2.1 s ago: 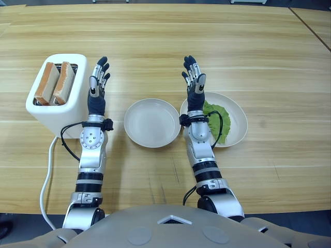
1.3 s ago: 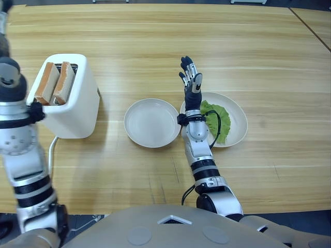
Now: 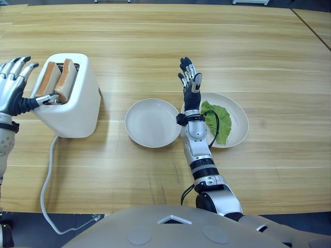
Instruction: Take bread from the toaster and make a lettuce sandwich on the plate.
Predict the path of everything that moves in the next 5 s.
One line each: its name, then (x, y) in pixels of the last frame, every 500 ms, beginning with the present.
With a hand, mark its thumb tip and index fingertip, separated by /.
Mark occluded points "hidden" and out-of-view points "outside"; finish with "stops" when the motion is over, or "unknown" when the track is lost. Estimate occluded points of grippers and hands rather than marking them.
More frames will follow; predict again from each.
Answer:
bread slice: (52, 86) (51, 86) (51, 85) (50, 85) (50, 85) (50, 85) (50, 85) (51, 85) (53, 85) (54, 84) (52, 79)
left robot hand: (57, 96)/(37, 65) (60, 94)/(39, 59) (62, 92)/(40, 54) (65, 90)/(41, 49) (51, 87)/(17, 51) (62, 92)/(35, 59) (61, 97)/(35, 68) (61, 94)/(37, 72) (62, 90)/(40, 76) (61, 87)/(43, 78) (53, 81)/(40, 74)
right robot hand: (199, 74)/(187, 58) (198, 74)/(186, 58) (197, 74)/(185, 59) (197, 74)/(185, 59) (195, 75)/(183, 60) (194, 76)/(183, 61) (194, 76)/(183, 61) (193, 76)/(182, 62) stops

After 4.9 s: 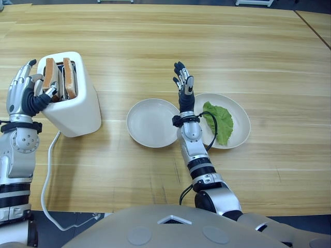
bread slice: (54, 82) (45, 67) (61, 55) (78, 42) (94, 30) (123, 80) (152, 130) (153, 133) stops
small grey plate: (153, 123) (153, 123) (153, 123) (153, 123) (153, 123) (154, 129) (156, 135) stops
left robot hand: (56, 84)/(43, 78) (41, 66)/(27, 60) (58, 44)/(44, 40) (74, 23)/(60, 21) (90, 2)/(77, 1) (123, 58)/(114, 52) (156, 114)/(152, 104) (144, 83)/(147, 59) (119, 74)/(128, 34) (108, 77)/(121, 34) (111, 79)/(123, 37)
right robot hand: (191, 77)/(180, 63) (191, 77)/(180, 63) (208, 73)/(197, 55) (225, 69)/(213, 48) (242, 65)/(230, 40) (256, 64)/(244, 37) (269, 64)/(258, 35) (238, 74)/(237, 48) (217, 105)/(223, 82) (210, 125)/(217, 101) (210, 125)/(216, 100)

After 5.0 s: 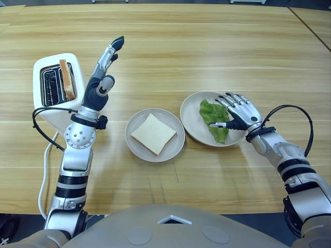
bread slice: (69, 84) (69, 84) (69, 84) (69, 84) (69, 84) (69, 84) (69, 84) (69, 84) (69, 84) (69, 82) (63, 73)
green lettuce leaf: (215, 120) (225, 120) (217, 117) (195, 108) (160, 118) (156, 127) stops
large beige plate: (214, 119) (220, 114) stops
left robot hand: (111, 79)/(123, 37) (114, 81)/(125, 41) (115, 82)/(125, 43) (116, 83)/(126, 45) (115, 82)/(124, 44) (115, 82)/(124, 44) (29, 45)/(22, 0) (67, 78)/(41, 50) (84, 97)/(61, 76) (73, 91)/(61, 78) (63, 78)/(50, 68)
right robot hand: (210, 125)/(216, 100) (219, 120)/(222, 109) (214, 115)/(213, 105) (194, 107)/(190, 98) (158, 118)/(152, 111) (147, 144)/(138, 118) (162, 144)/(149, 111) (164, 142)/(152, 107) stops

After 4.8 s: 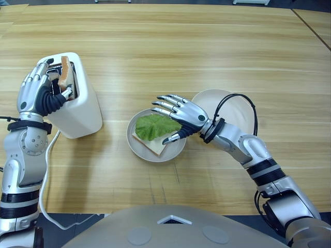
bread slice: (68, 80) (56, 63) (53, 62) (51, 59) (82, 43) (133, 92) (149, 114) (156, 126) (154, 127) (153, 128) (152, 129)
left robot hand: (70, 87)/(58, 76) (52, 65)/(38, 55) (41, 56)/(27, 46) (34, 42)/(20, 35) (62, 19)/(49, 11) (127, 74)/(120, 64) (147, 98)/(142, 89) (155, 109)/(149, 101) (135, 117)/(133, 111) (116, 125)/(117, 120) (105, 138)/(109, 134)
right robot hand: (163, 143)/(152, 109) (162, 143)/(151, 110) (162, 144)/(151, 111) (162, 143)/(151, 110) (172, 131)/(165, 95) (200, 108)/(203, 66) (202, 106)/(207, 63) (198, 109)/(202, 67) (193, 119)/(195, 91) (188, 130)/(187, 115) (184, 144)/(180, 140)

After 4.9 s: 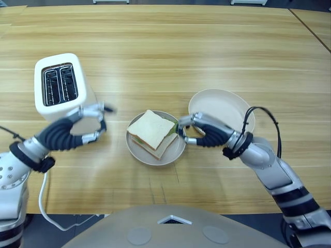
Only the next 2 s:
bread slice: (155, 138) (155, 138) (152, 128) (146, 103) (142, 84)
bread slice: (152, 129) (152, 129) (149, 119) (143, 95) (137, 76)
green lettuce leaf: (156, 131) (156, 131) (154, 121) (148, 97) (143, 78)
small grey plate: (156, 138) (156, 138) (153, 128) (147, 102) (142, 83)
left robot hand: (100, 132)/(104, 128) (126, 161)/(128, 158) (140, 165)/(141, 161) (139, 131)/(140, 127) (143, 109)/(143, 105)
right robot hand: (185, 138)/(181, 134) (181, 166)/(177, 163) (173, 169)/(170, 166) (157, 135)/(156, 131) (149, 110)/(149, 106)

